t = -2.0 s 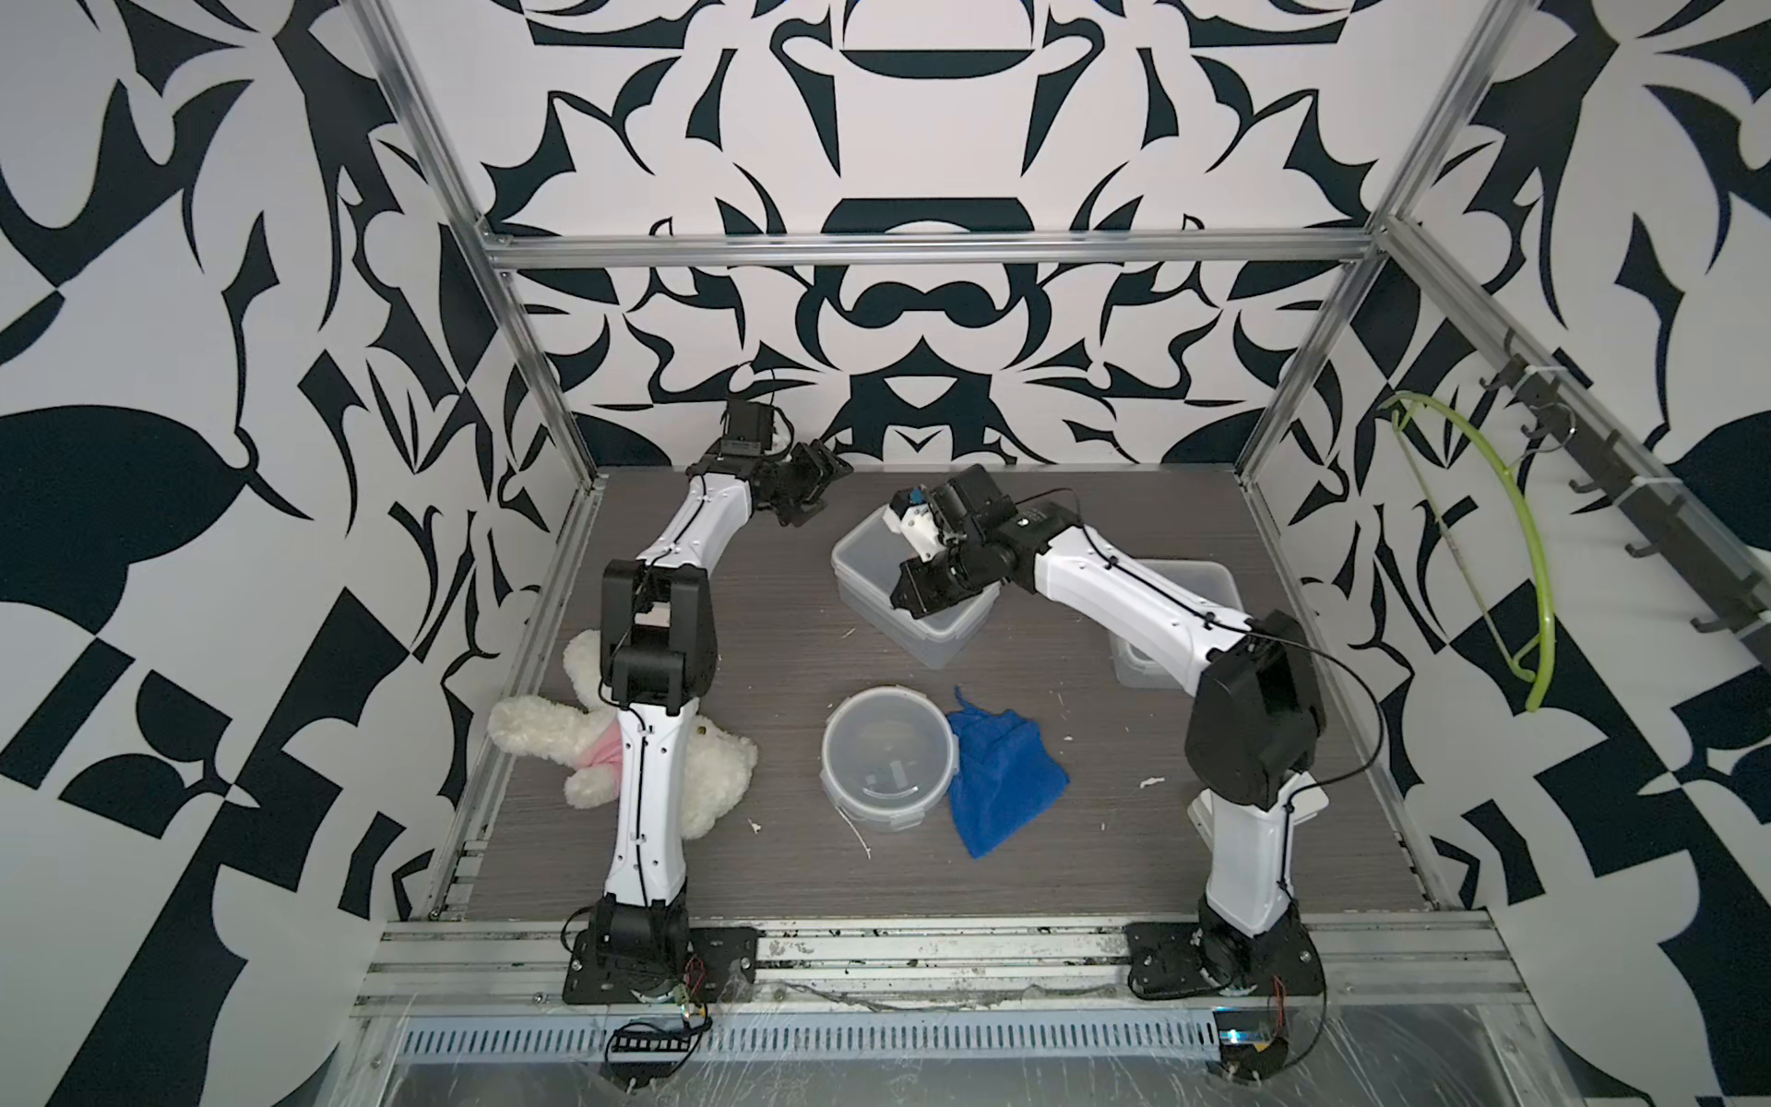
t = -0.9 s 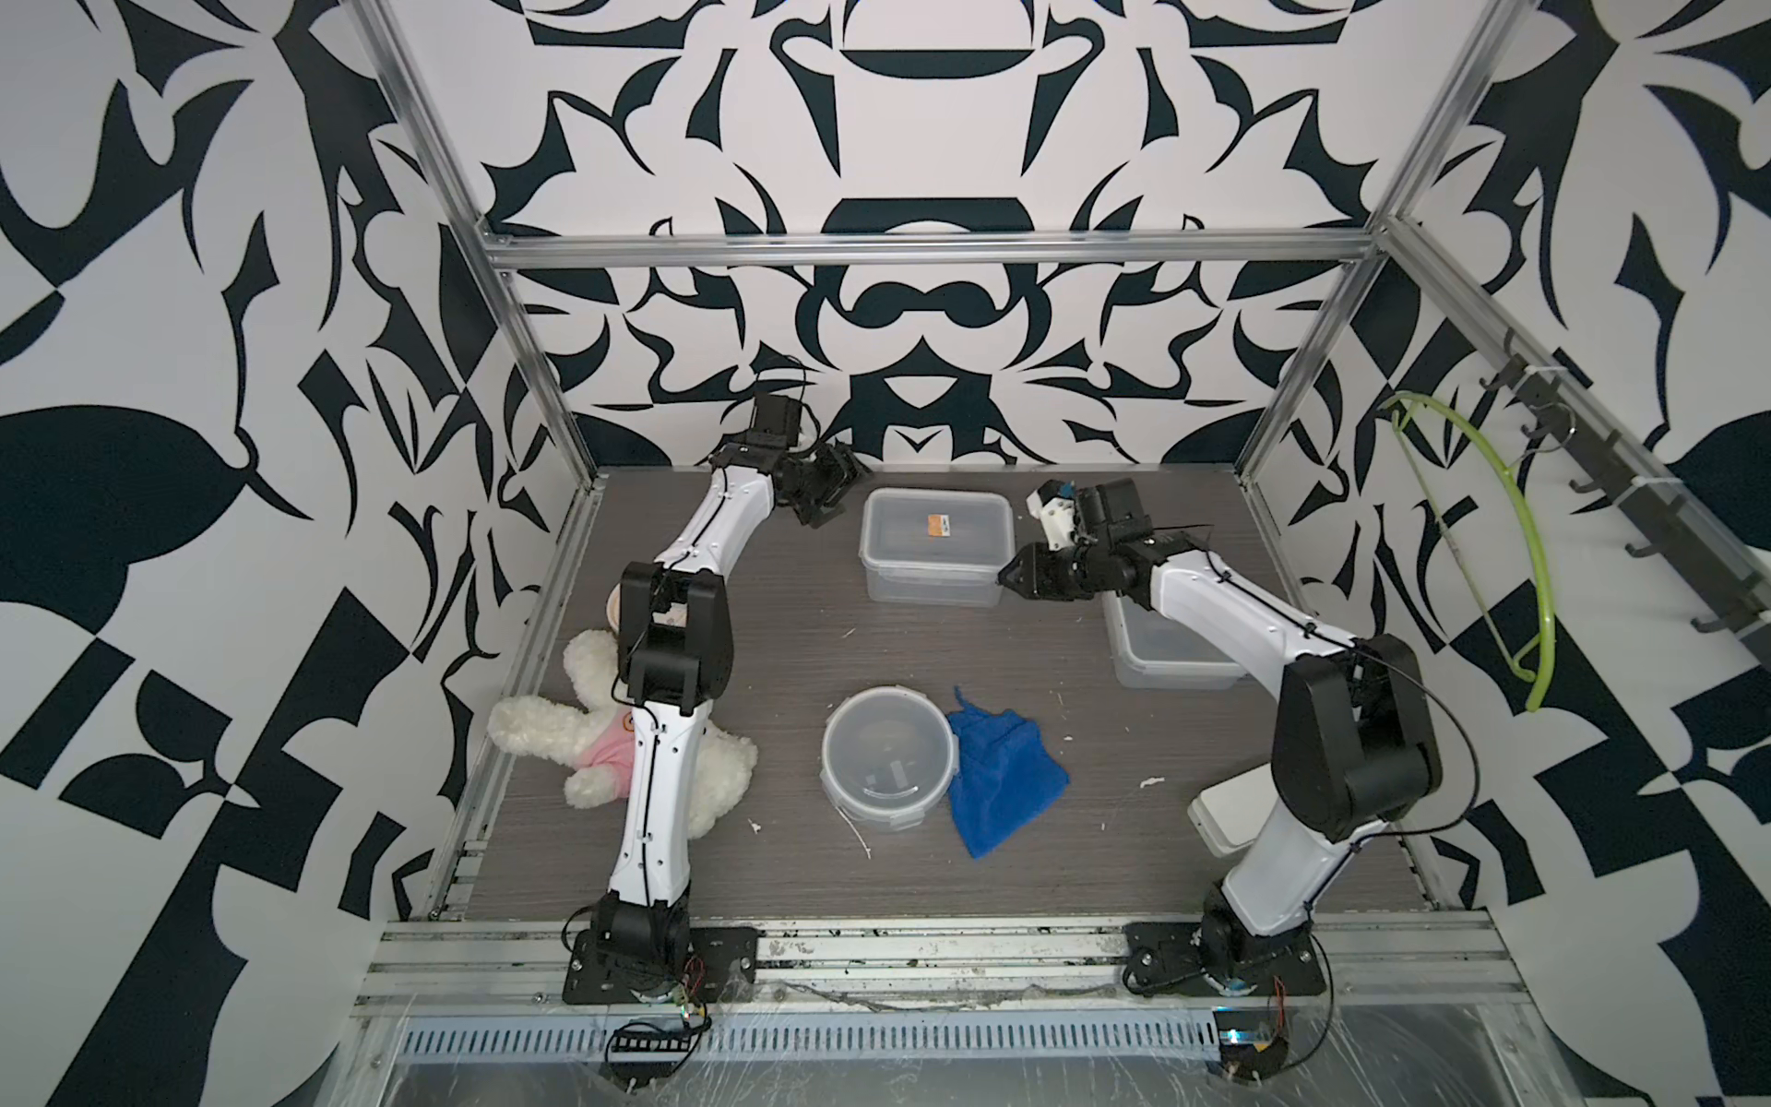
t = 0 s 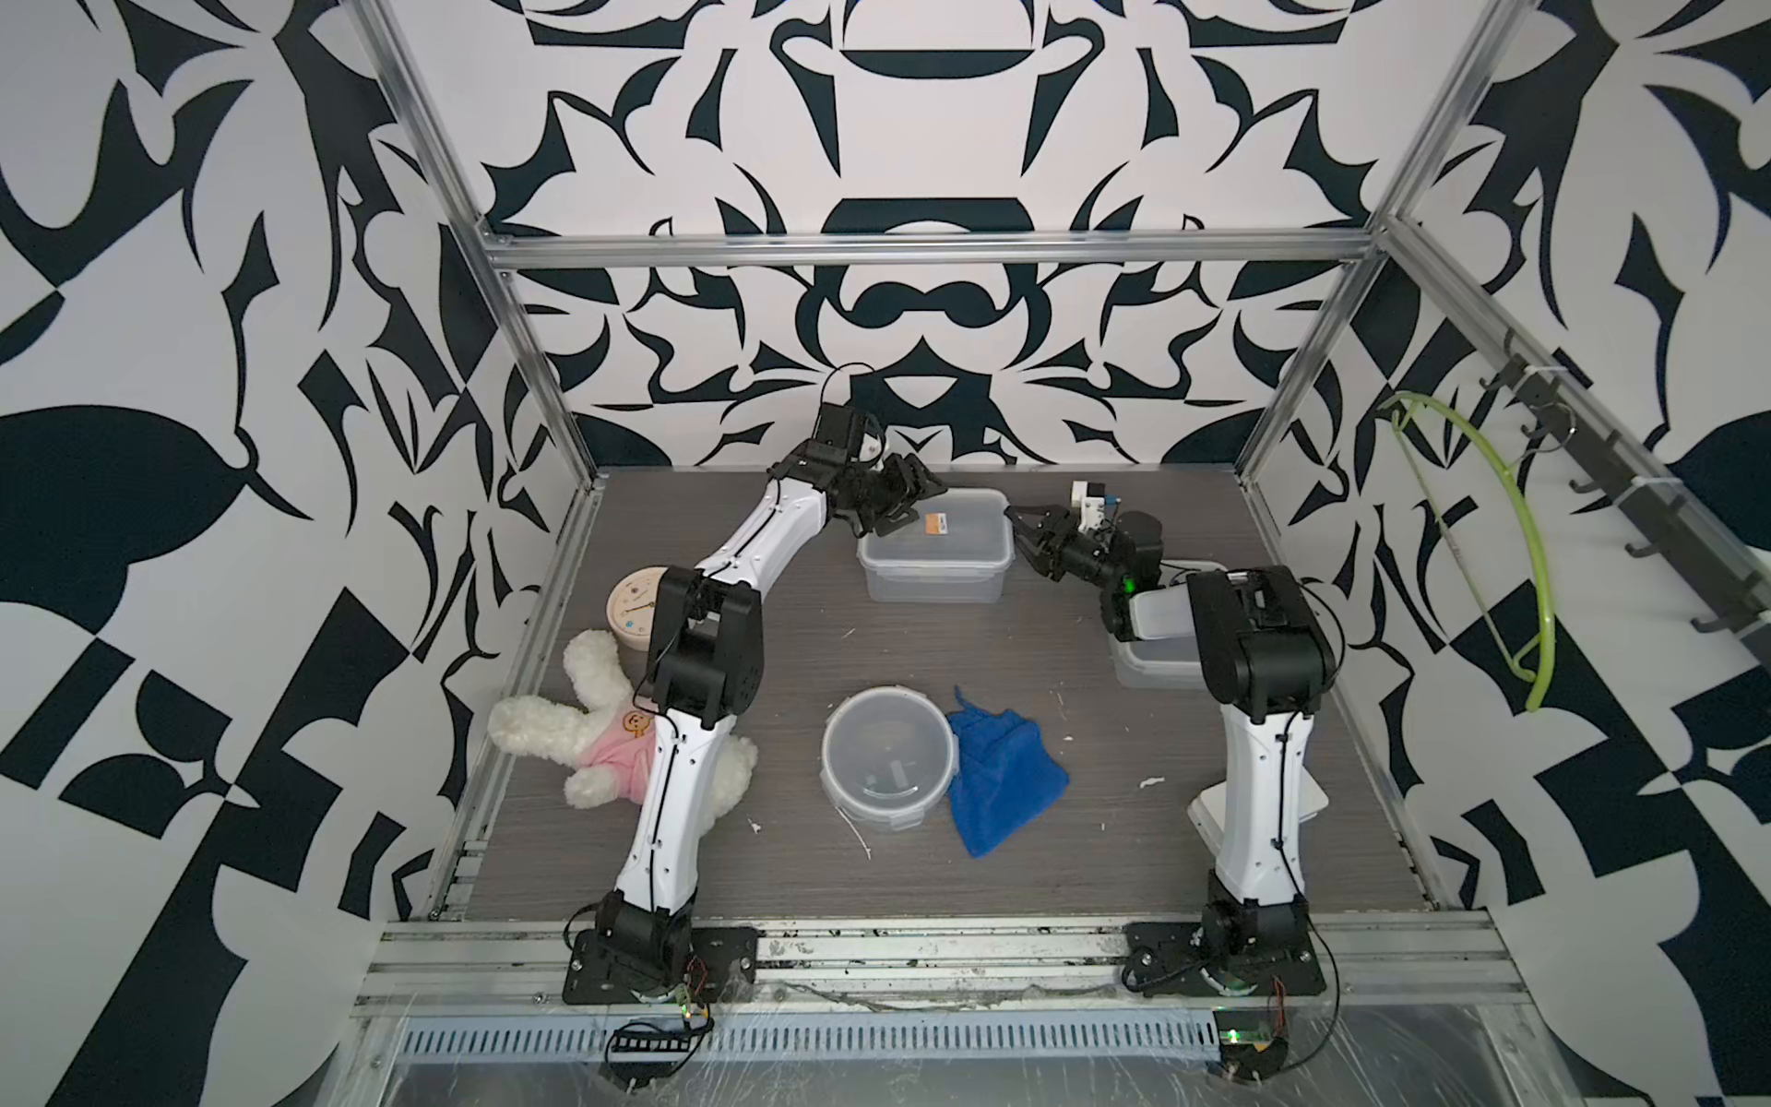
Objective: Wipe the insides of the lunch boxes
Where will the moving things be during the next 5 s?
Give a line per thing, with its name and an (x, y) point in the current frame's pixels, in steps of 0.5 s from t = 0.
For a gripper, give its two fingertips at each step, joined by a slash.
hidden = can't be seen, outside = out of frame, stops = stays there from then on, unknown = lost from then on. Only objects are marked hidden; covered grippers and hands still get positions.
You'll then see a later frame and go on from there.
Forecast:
clear rectangular lunch box with lid: (935, 545) (925, 547) (900, 551) (877, 552) (865, 552) (851, 554) (822, 559) stops
robot's left gripper: (918, 517)/(946, 491) (923, 513)/(948, 488) (919, 518)/(944, 494) (917, 518)/(941, 495) (920, 514)/(943, 492) (884, 516)/(910, 491) (858, 522)/(887, 495) (830, 530)/(858, 502) (837, 530)/(863, 504) (850, 524)/(874, 500) (812, 472)/(840, 443)
robot's right gripper: (1006, 512)/(1008, 530) (998, 515)/(1000, 532) (950, 524)/(953, 537) (939, 527)/(953, 537) (949, 595)/(971, 604) (948, 569)/(965, 588) (939, 553)/(948, 573) (898, 550)/(904, 568) (889, 537)/(890, 551) (893, 548)/(893, 549) (896, 539)/(905, 548)

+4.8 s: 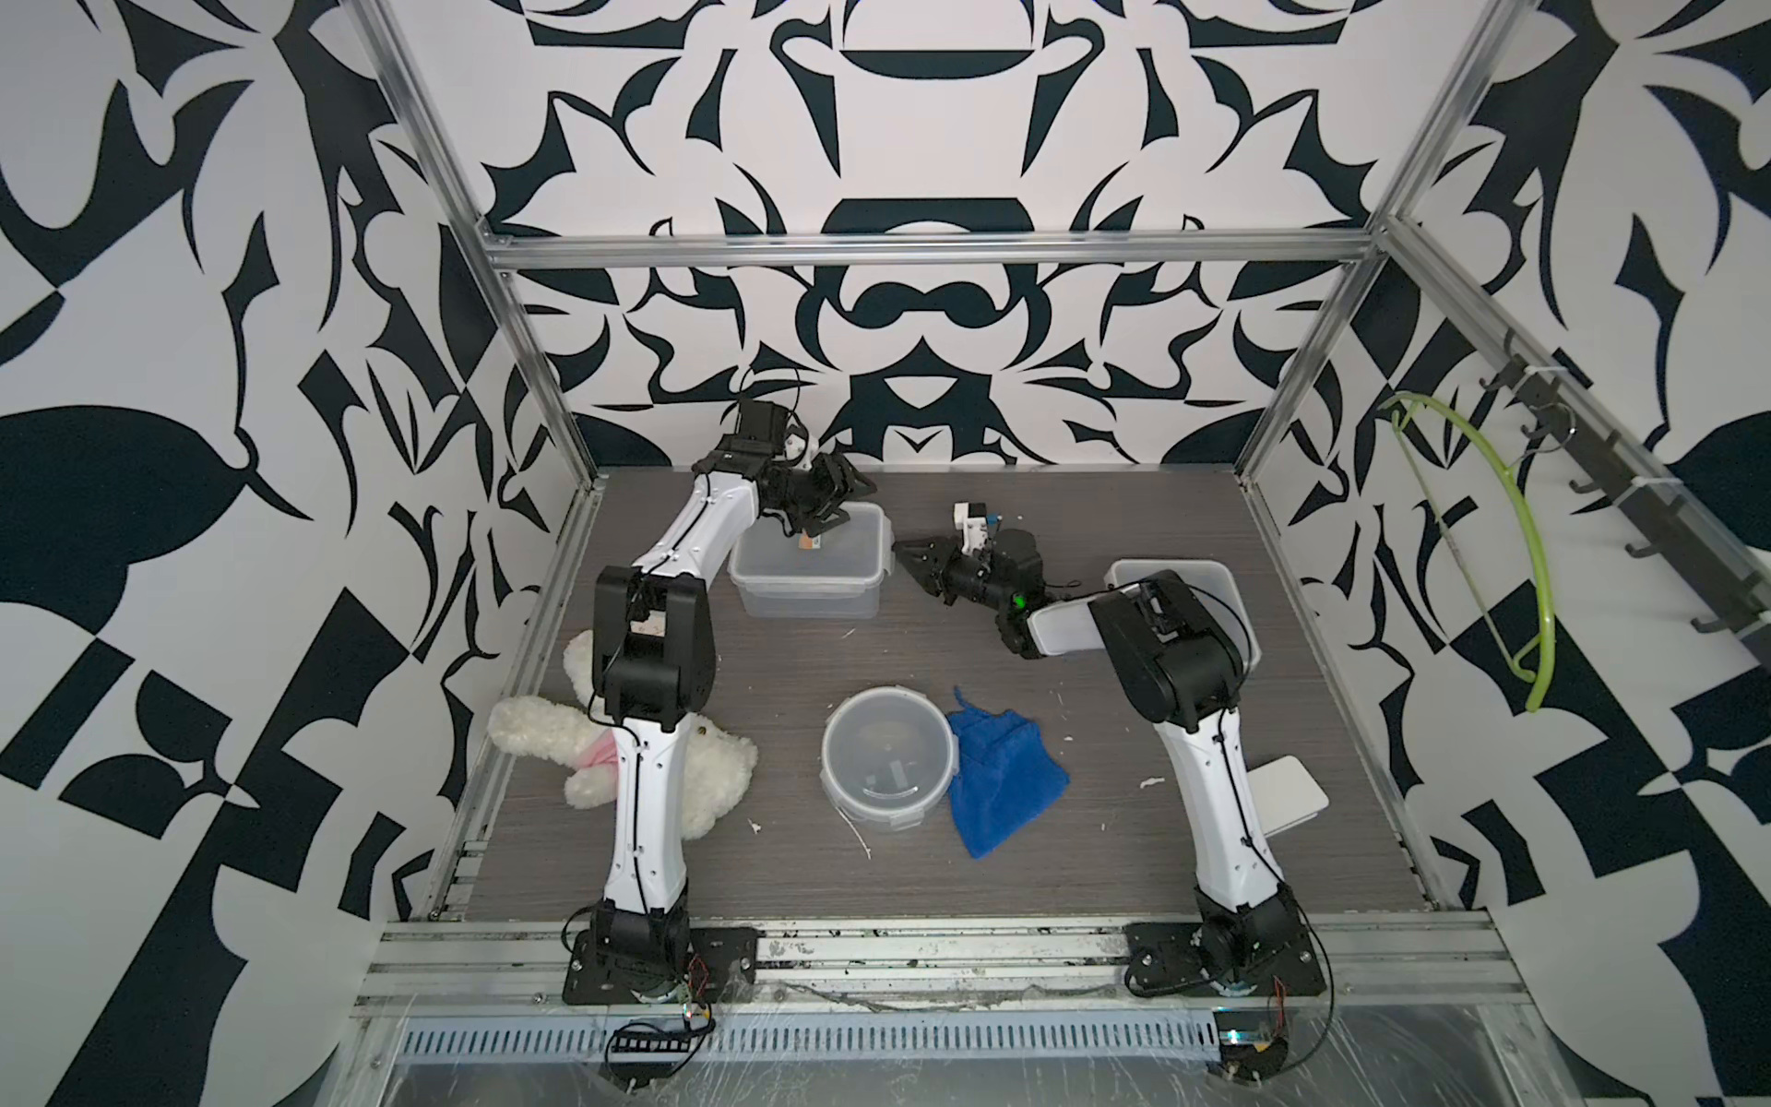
clear rectangular lunch box with lid: (811, 559) (811, 556) (833, 559) (855, 563) (877, 573) (894, 589) stops
robot's left gripper: (846, 512)/(872, 486) (721, 441)/(747, 409) (769, 502)/(793, 473) (780, 549)/(804, 519) (808, 567)/(834, 537) (787, 512)/(819, 483) (872, 583)/(906, 558) (871, 583)/(904, 557) (877, 580)/(908, 555) (890, 568)/(918, 543) (898, 566)/(925, 542)
robot's right gripper: (892, 547)/(895, 554) (898, 542)/(900, 542) (862, 616)/(864, 616) (924, 559)/(925, 559) (928, 534)/(929, 535) (974, 555)/(986, 564) (957, 549)/(960, 567) (932, 558)/(934, 575) (935, 559)/(935, 571) (925, 552)/(937, 560) (951, 589)/(953, 589)

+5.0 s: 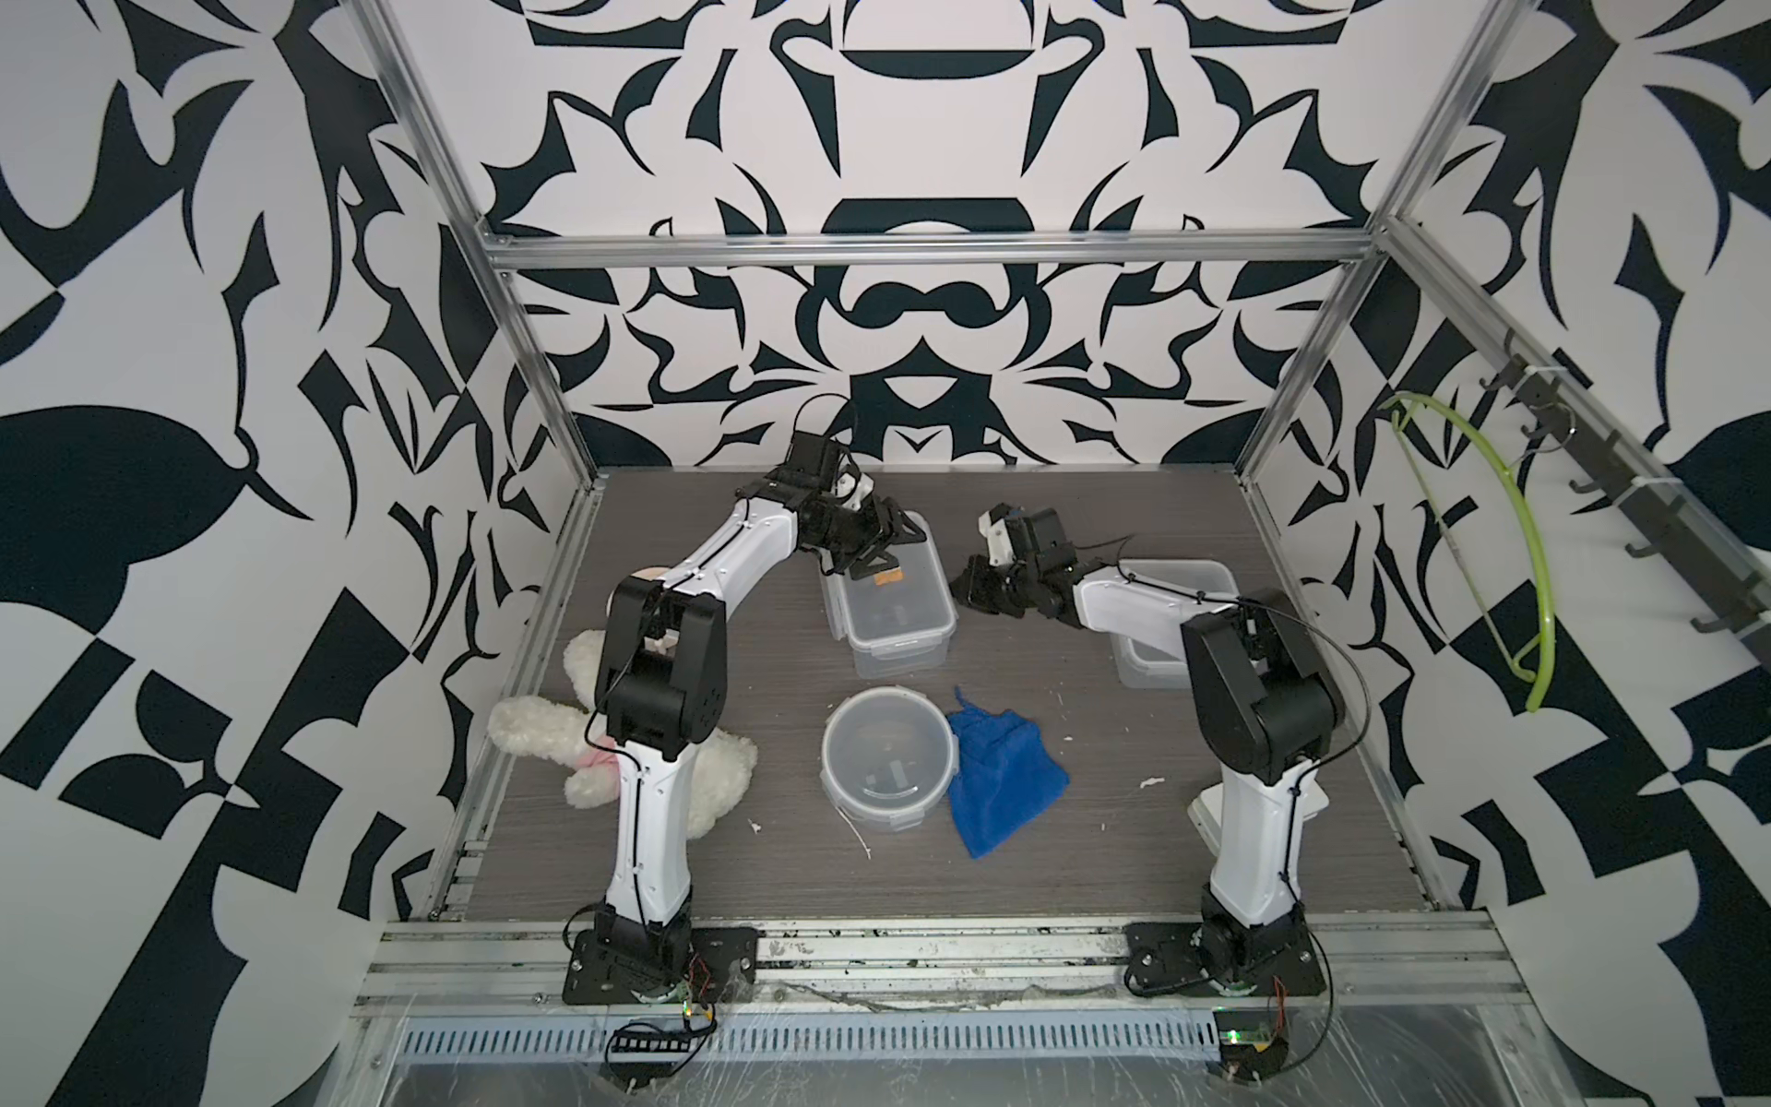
clear rectangular lunch box with lid: (891, 589) (891, 589) (889, 589) (882, 589) (866, 584) (848, 577) stops
robot's left gripper: (898, 566)/(925, 542) (898, 566)/(925, 542) (900, 565)/(927, 541) (905, 562)/(931, 539) (907, 554)/(933, 533) (894, 540)/(923, 520) (847, 546)/(879, 524) (826, 551)/(855, 527) (834, 543)/(861, 520) (839, 537)/(864, 514) (855, 529)/(878, 507)
robot's right gripper: (951, 589)/(953, 589) (964, 568)/(971, 588) (930, 563)/(932, 584) (929, 558)/(929, 562) (926, 563)/(927, 564) (885, 633)/(890, 636) (895, 593)/(907, 608) (888, 566)/(895, 581) (893, 555)/(896, 565) (898, 549)/(904, 559) (908, 558)/(910, 559)

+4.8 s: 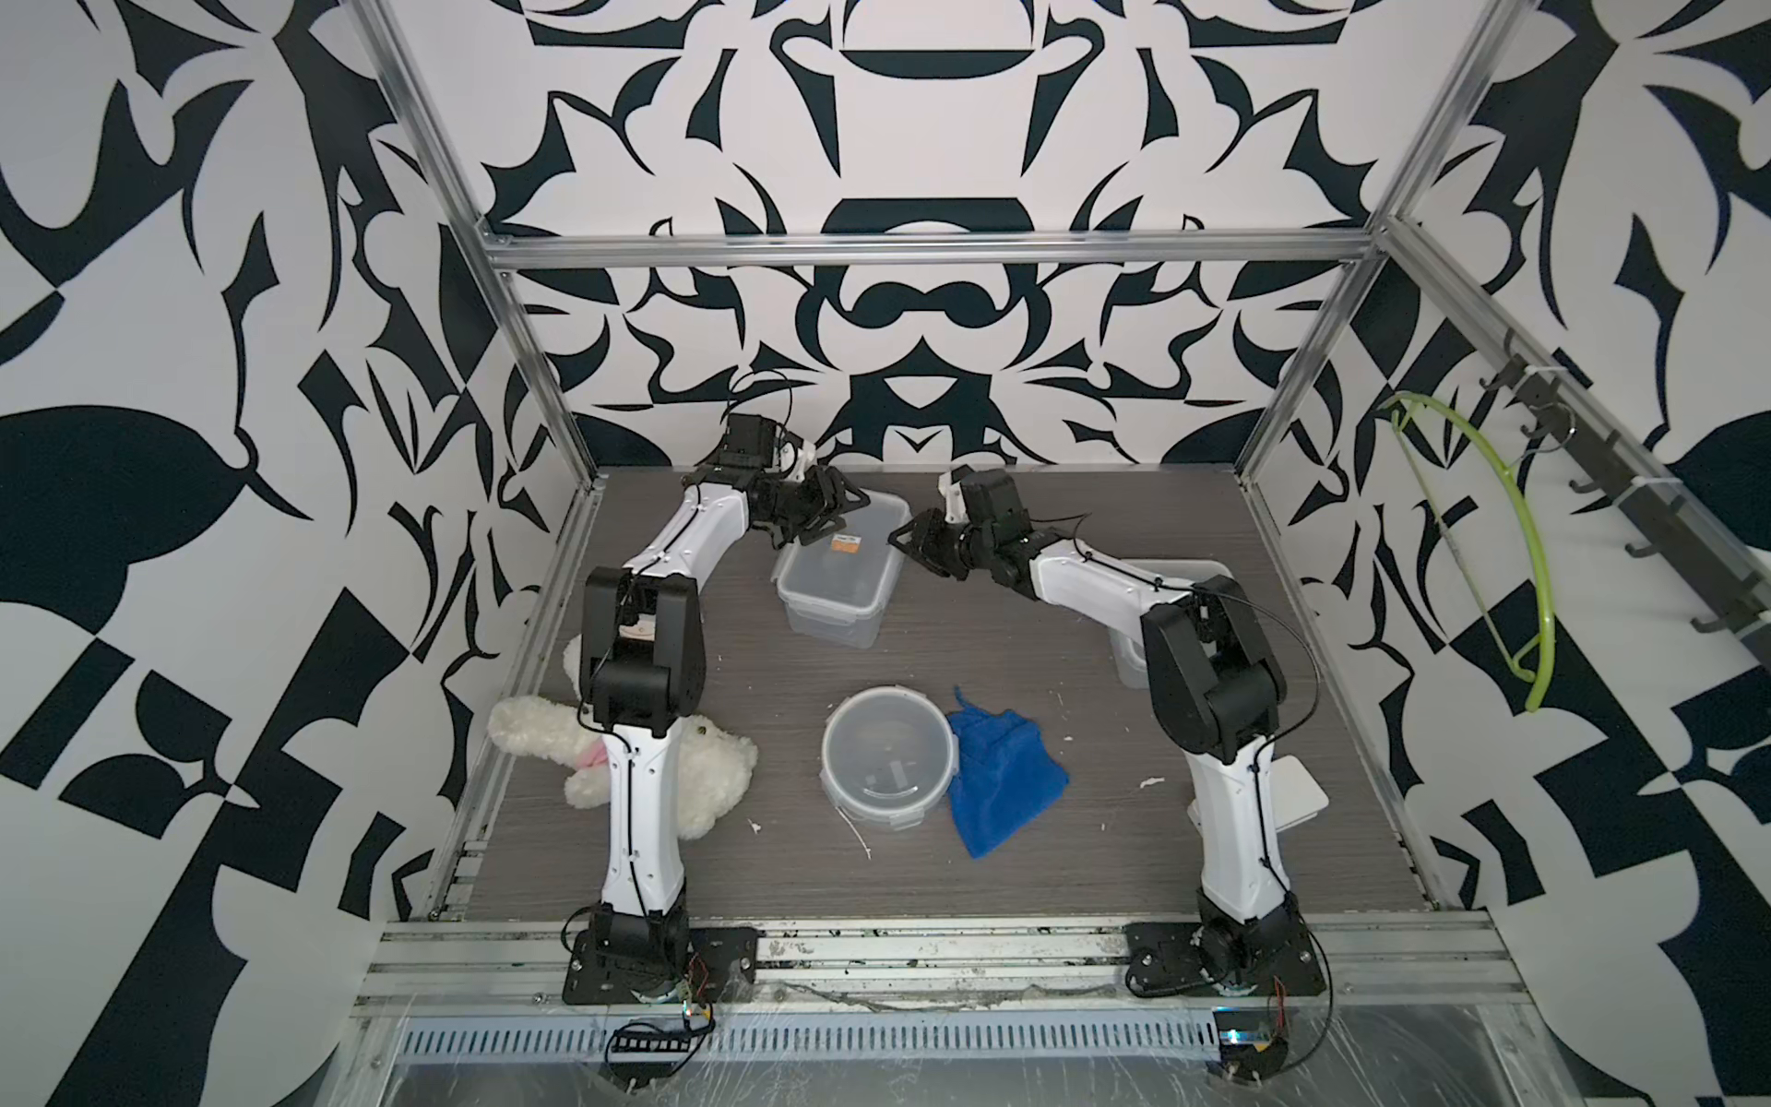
clear rectangular lunch box with lid: (844, 567) (844, 567) (844, 567) (844, 567) (843, 567) (842, 567) (839, 566) (836, 565) (836, 562) (836, 559) (877, 552)
robot's left gripper: (846, 529)/(870, 507) (855, 528)/(878, 506) (855, 529)/(879, 508) (860, 530)/(883, 509) (865, 529)/(888, 509) (867, 529)/(889, 510) (873, 526)/(893, 507) (870, 512)/(893, 491) (790, 459)/(811, 431) (819, 486)/(835, 454) (809, 547)/(825, 519)
robot's right gripper: (889, 541)/(903, 549) (912, 584)/(932, 592) (912, 541)/(925, 562) (910, 517)/(913, 538) (905, 521)/(909, 542) (900, 523)/(901, 538) (901, 530)/(901, 531) (902, 515)/(909, 528) (832, 591)/(833, 590) (830, 667)/(832, 666) (915, 605)/(917, 605)

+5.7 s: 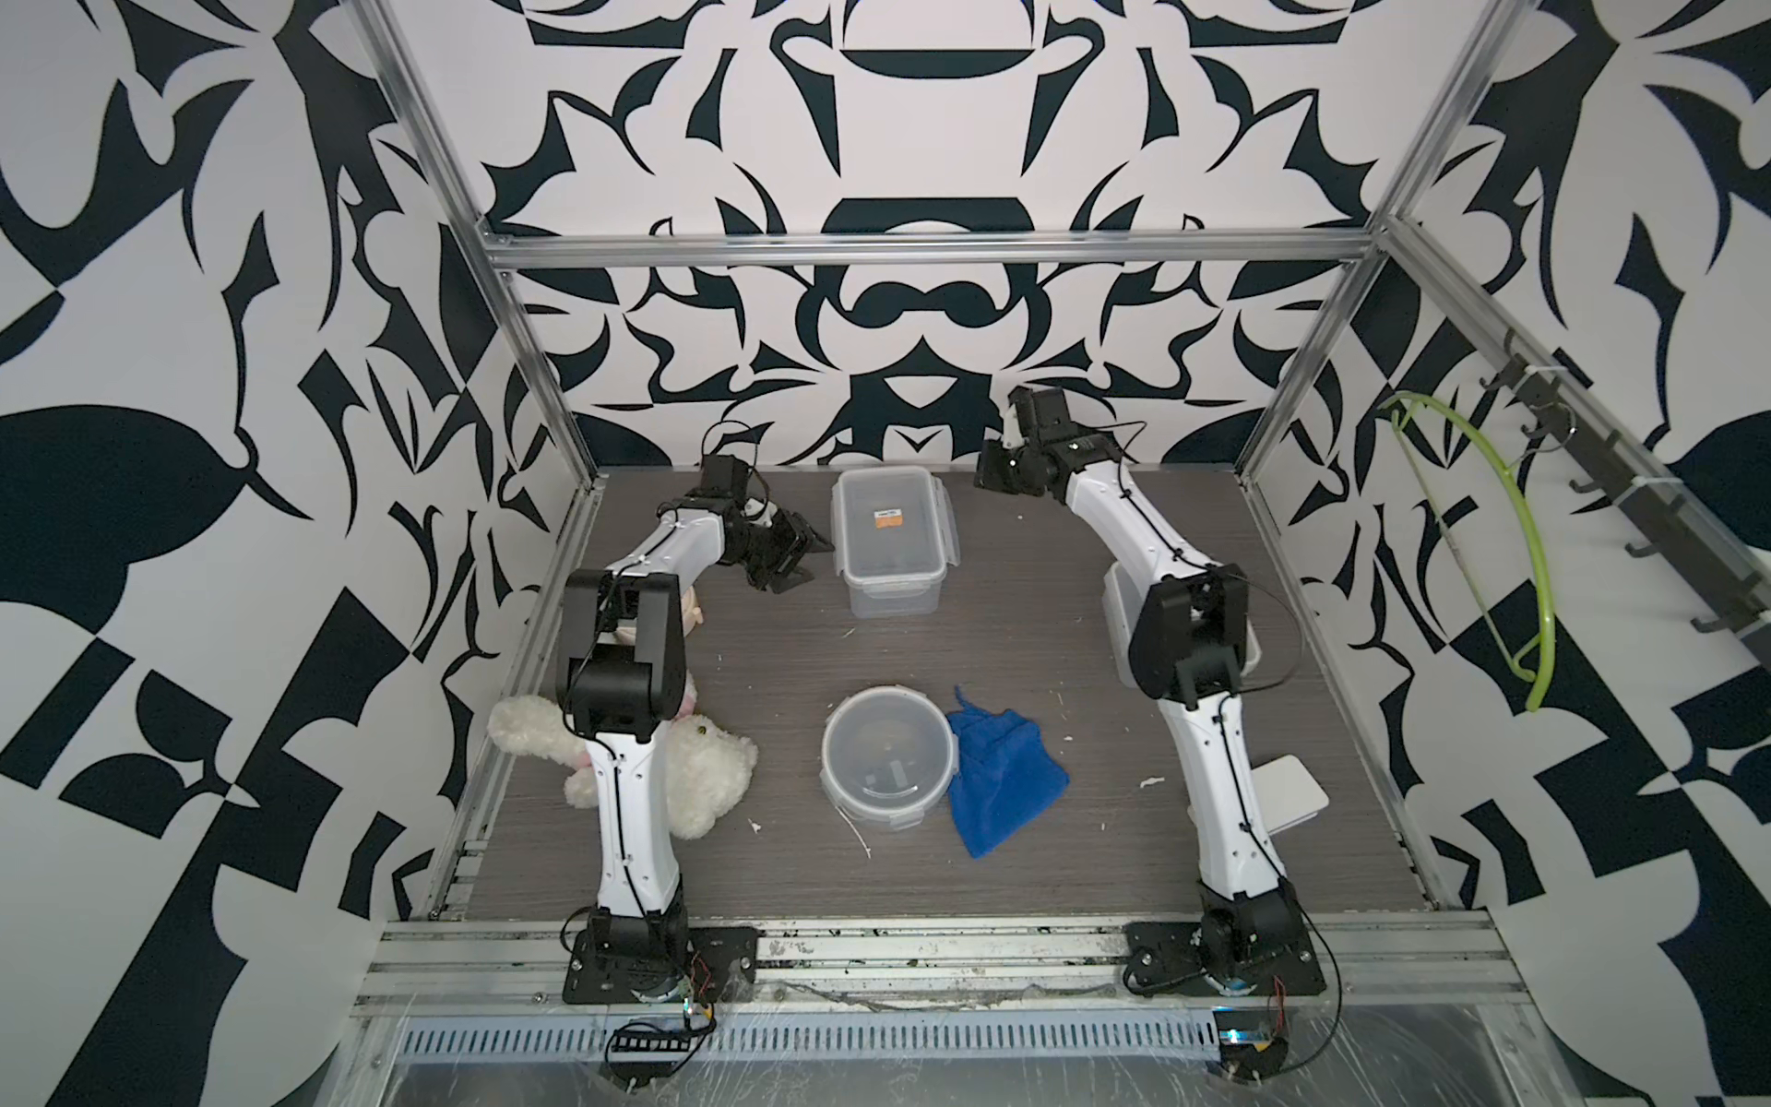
clear rectangular lunch box with lid: (894, 540) (927, 553) (944, 556) (944, 560) (944, 562) (931, 558) (910, 551) (892, 547) (880, 544) stops
robot's left gripper: (815, 575)/(835, 548) (881, 626)/(904, 601) (864, 621)/(893, 597) (891, 487)/(919, 468) (918, 524)/(942, 504) (919, 525)/(943, 506) (913, 528)/(936, 510) (853, 523)/(873, 502) stops
robot's right gripper: (977, 471)/(979, 472) (920, 485)/(921, 486) (974, 456)/(975, 456) (989, 523)/(1013, 541) (1002, 539)/(1017, 557) (1015, 580)/(1024, 599) (993, 554)/(997, 571) (951, 534)/(954, 550) (949, 530)/(951, 540) (949, 530)/(957, 541) (938, 553)/(961, 562)

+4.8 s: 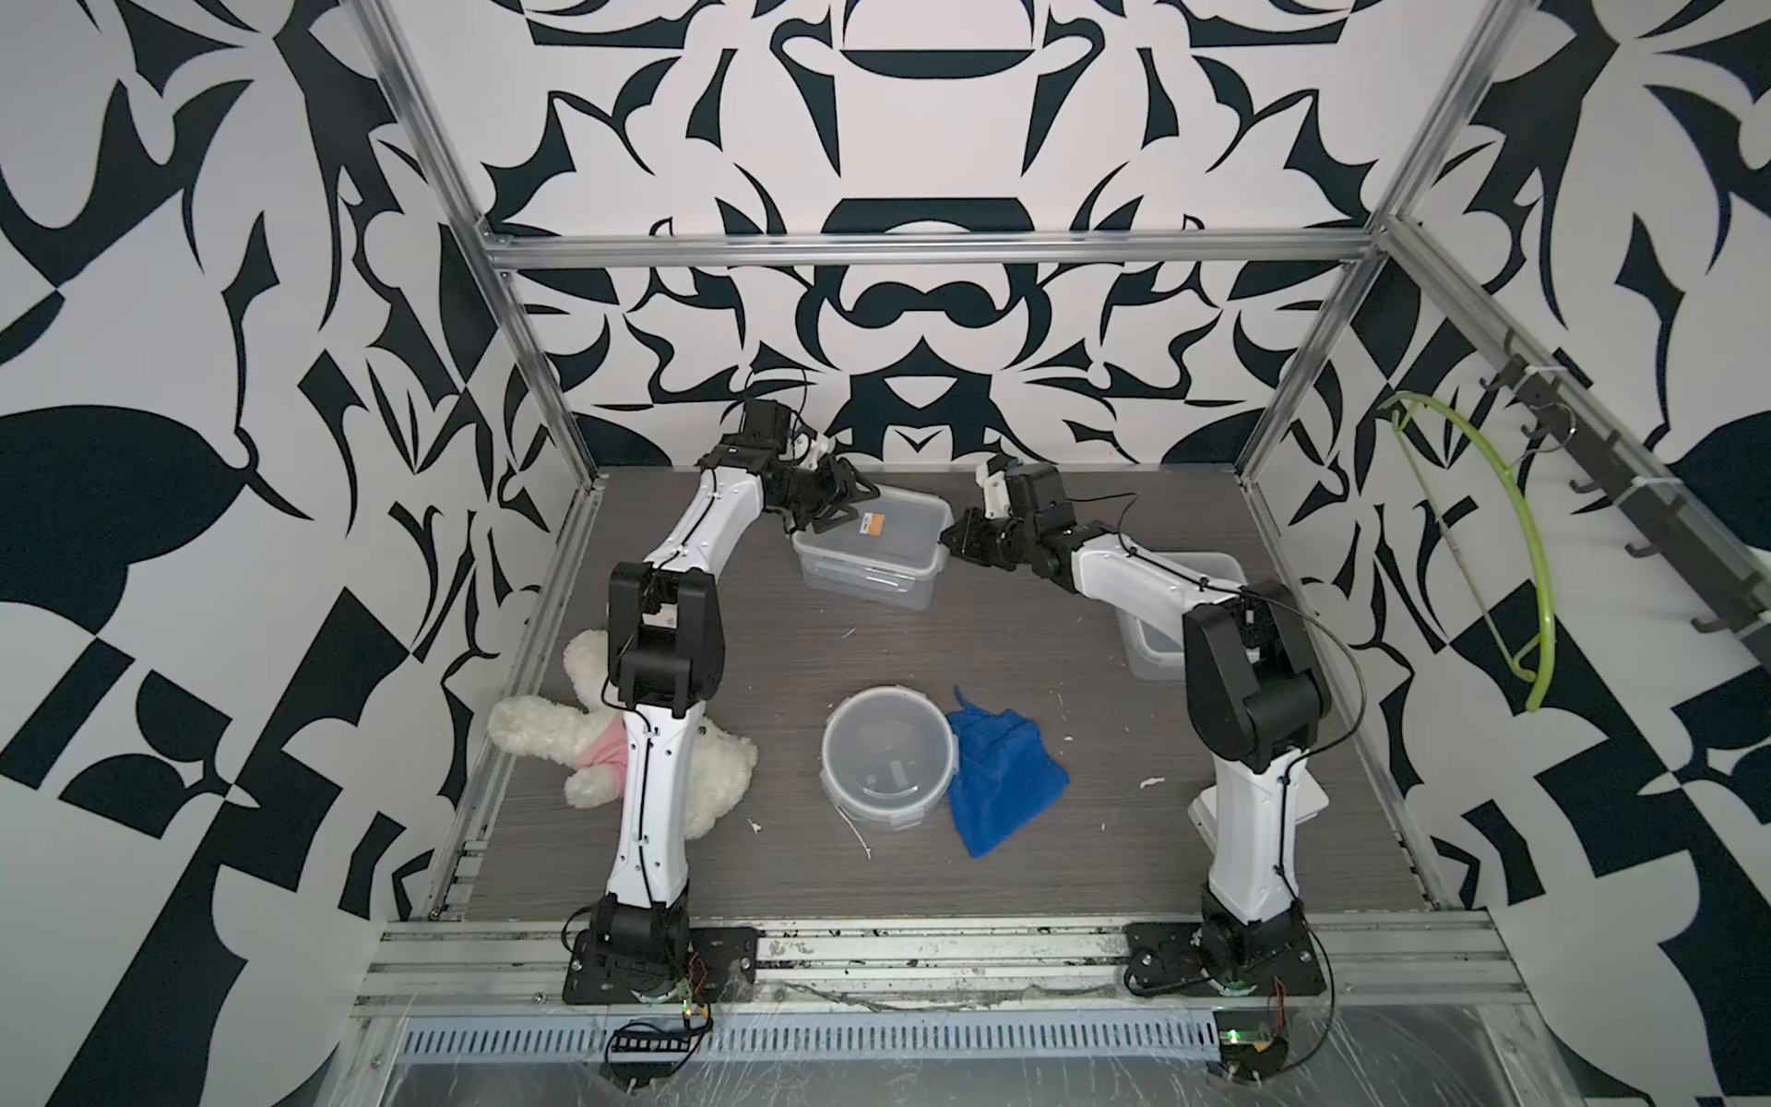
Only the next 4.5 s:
robot's right gripper: (943, 538)/(945, 538) (942, 541)/(963, 564) (941, 532)/(942, 543) (942, 541)/(943, 544) (941, 543)/(950, 569) (952, 534)/(960, 553) (940, 532)/(949, 554) (937, 519)/(940, 537) (946, 522)/(946, 523) (942, 500)/(945, 520)

